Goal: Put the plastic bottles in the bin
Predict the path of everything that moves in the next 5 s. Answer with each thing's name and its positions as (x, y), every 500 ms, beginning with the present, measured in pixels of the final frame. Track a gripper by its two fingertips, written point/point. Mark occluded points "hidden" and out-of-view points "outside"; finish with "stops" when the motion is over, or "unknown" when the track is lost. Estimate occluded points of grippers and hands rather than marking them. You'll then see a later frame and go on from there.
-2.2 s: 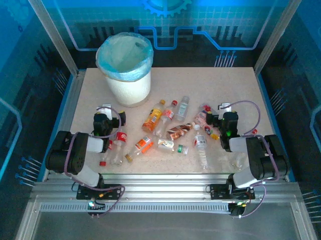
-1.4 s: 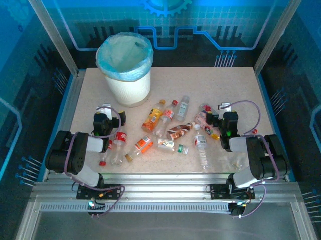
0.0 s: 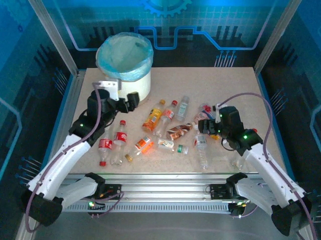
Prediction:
clear water bottle with white cap: (201, 147) (201, 147) (203, 147) (203, 143) (194, 130) (175, 117) (163, 116) (158, 116) (149, 100) (133, 61) (126, 43)
robot's left gripper: (119, 92)/(135, 93) (154, 106)/(167, 114) (157, 108)/(169, 117) (156, 107)/(168, 116) (154, 93)/(169, 98) (148, 89)/(158, 88) (148, 93)/(154, 94) (145, 95)/(150, 95) (137, 87)/(141, 88) (111, 36)/(117, 35) (106, 20)/(111, 19)
robot's right gripper: (202, 122)/(219, 121) (198, 145)/(214, 144) (196, 148)/(211, 147) (199, 148)/(209, 147) (193, 136)/(201, 133) (172, 123)/(178, 116) (161, 122)/(166, 114) (157, 125)/(162, 117) (155, 120)/(167, 106) (157, 111)/(172, 97) (156, 111)/(171, 98)

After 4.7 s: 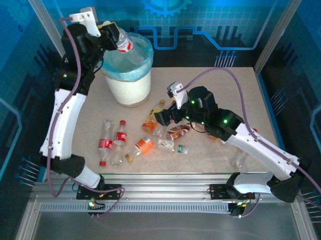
clear water bottle with white cap: (126, 46) (126, 41) (129, 52) (124, 66) hidden hidden hidden hidden hidden hidden hidden
robot's left gripper: (107, 26)/(113, 25) (107, 21)/(113, 20) (118, 36)/(123, 35) (119, 39)/(127, 37) (117, 39)/(126, 37) (108, 83)/(119, 83) (108, 122)/(119, 120) (115, 121)/(124, 119) (118, 121)/(128, 120) (119, 124)/(128, 123) (120, 124)/(128, 123)
robot's right gripper: (156, 111)/(171, 97) (157, 112)/(172, 99) (159, 115)/(174, 104) (160, 116)/(175, 106) (158, 119)/(172, 109) (154, 130)/(164, 117) (131, 134)/(141, 127) (139, 131)/(150, 125) (142, 133)/(154, 126) (145, 133)/(157, 126) (145, 133)/(157, 126)

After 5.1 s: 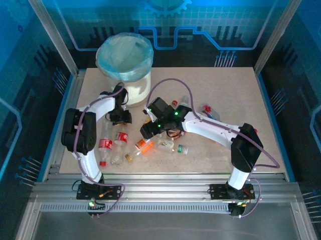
cola bottle with red label: (120, 144) (120, 141) (115, 133) (106, 121) (98, 109) (106, 65) (112, 38) (121, 44) (123, 54) (133, 66) hidden
robot's left gripper: (120, 124)/(128, 124) (122, 124)/(127, 123) (113, 106)/(118, 106) (96, 98)/(102, 97) (82, 77)/(88, 77) (88, 33)/(95, 32) (97, 8)/(103, 7) (112, 18)/(118, 18) (114, 25)/(123, 25) (113, 27)/(122, 26) (114, 30)/(124, 29)
robot's right gripper: (145, 133)/(157, 126) (145, 133)/(157, 126) (143, 128)/(155, 121) (138, 123)/(149, 113) (138, 111)/(148, 99) (143, 85)/(156, 75) (138, 85)/(151, 76) (141, 85)/(153, 77) (141, 85)/(154, 77) (144, 86)/(156, 79) (151, 89)/(164, 82)

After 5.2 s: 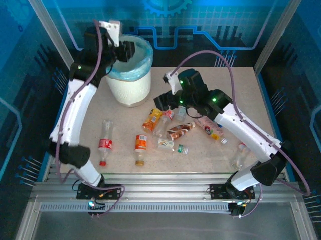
pink bottle with white cap: (209, 127) (209, 127) (209, 127) (209, 128) (208, 128) (205, 126) (197, 118) (188, 111) (172, 104) (157, 98) (136, 69)
robot's left gripper: (121, 43)/(131, 44) (140, 102)/(149, 107) (143, 117)/(151, 121) (145, 117)/(154, 121) (146, 115)/(155, 119) (146, 115)/(155, 118) (146, 106)/(156, 109) (149, 94)/(161, 97) (158, 96)/(166, 100) (152, 95)/(158, 98) (111, 42)/(122, 42)
robot's right gripper: (157, 100)/(170, 93) (184, 113)/(198, 110) (200, 119)/(214, 118) (205, 129)/(219, 129) (204, 130)/(218, 129) (203, 134)/(215, 132) (203, 129)/(214, 128) (184, 119)/(194, 115) (164, 123)/(171, 115) (160, 121)/(171, 109) (162, 116)/(175, 105)

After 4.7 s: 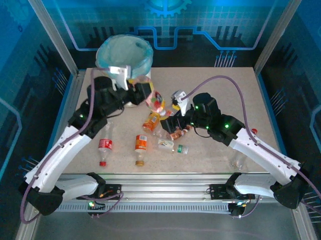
pink bottle with white cap: (151, 96) (129, 56) (122, 45) (126, 53) (130, 61) hidden hidden (130, 63) (130, 63) (130, 63) hidden
clear bottle with blue cap: hidden hidden hidden hidden hidden hidden (210, 115) (210, 115) (206, 110) (202, 105) (184, 101)
robot's left gripper: (142, 81)/(151, 83) (103, 32)/(115, 31) (115, 32)/(126, 33) (111, 36)/(127, 38) (111, 37)/(127, 38) (109, 36)/(126, 36) (151, 77)/(165, 84) (182, 107)/(194, 115) (184, 109)/(196, 115) (184, 97)/(197, 101) (156, 70)/(169, 69)
robot's right gripper: (161, 119)/(173, 107) (161, 116)/(174, 104) (162, 119)/(174, 108) (158, 117)/(171, 106) (159, 116)/(171, 105) (163, 114)/(178, 105) (200, 104)/(216, 103) (207, 113)/(222, 114) (208, 119)/(216, 119) (198, 111)/(207, 110) (181, 108)/(190, 105)

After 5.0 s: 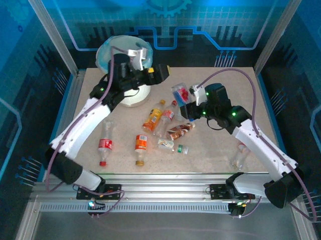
clear bottle with blue cap: (184, 101) (165, 98) (157, 95) (156, 94) (137, 71) hidden hidden hidden hidden hidden hidden
robot's left gripper: (156, 70)/(169, 69) (147, 81)/(159, 86) (151, 81)/(158, 83) (151, 83)/(157, 83) (133, 63)/(142, 62) (104, 29)/(115, 25) (118, 43)/(128, 40) (128, 42)/(141, 41) (186, 74)/(196, 85) (207, 105)/(215, 115) (205, 112)/(215, 120)
robot's right gripper: (182, 108)/(190, 105) (164, 106)/(171, 100) (156, 104)/(164, 97) (155, 106)/(166, 96) (160, 105)/(174, 94) (160, 106)/(172, 92) (162, 111)/(173, 97) (185, 97)/(202, 91) (238, 111)/(252, 126) (245, 133)/(254, 151) (235, 138)/(244, 152)

